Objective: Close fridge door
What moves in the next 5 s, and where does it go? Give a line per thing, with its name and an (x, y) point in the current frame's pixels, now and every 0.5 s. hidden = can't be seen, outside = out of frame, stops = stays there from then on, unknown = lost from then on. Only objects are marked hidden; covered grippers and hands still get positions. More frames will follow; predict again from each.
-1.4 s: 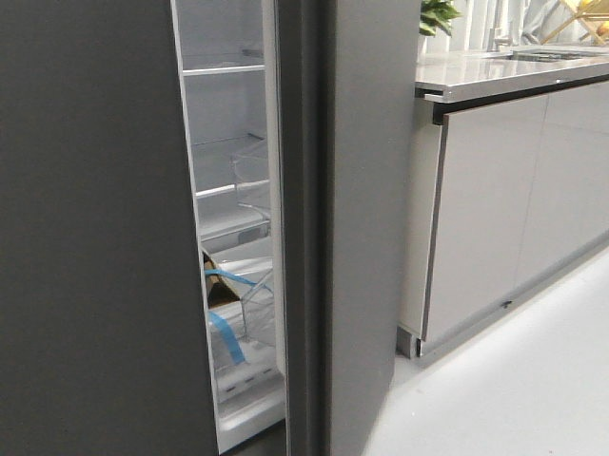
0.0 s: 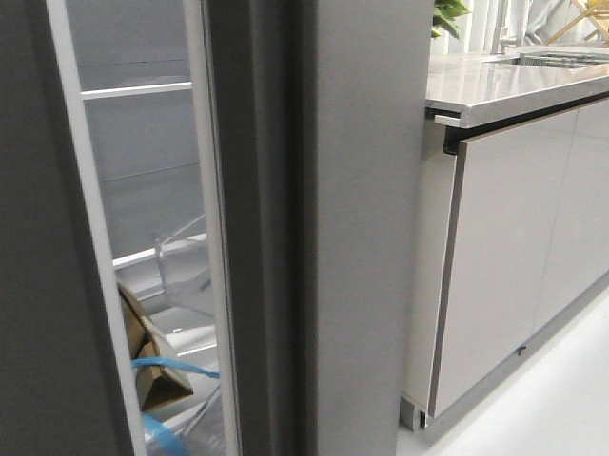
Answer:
dark gray fridge door: (310, 224) (301, 224) (296, 224) (293, 224) (293, 224) (293, 224) (293, 224) (293, 224) (293, 224) (293, 224) (273, 221)

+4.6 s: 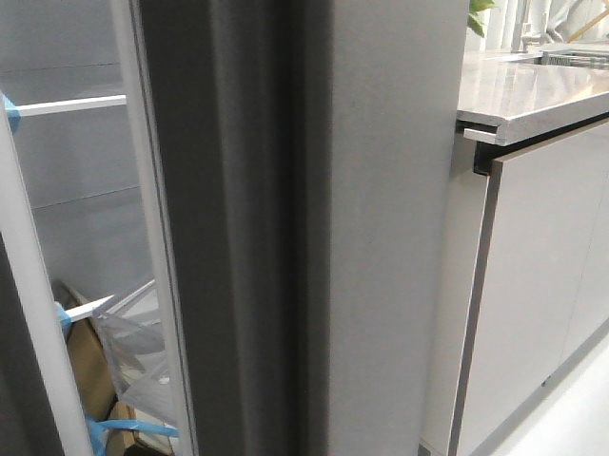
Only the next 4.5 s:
dark gray fridge door: (293, 224) (267, 220) (233, 219) (220, 220) stops

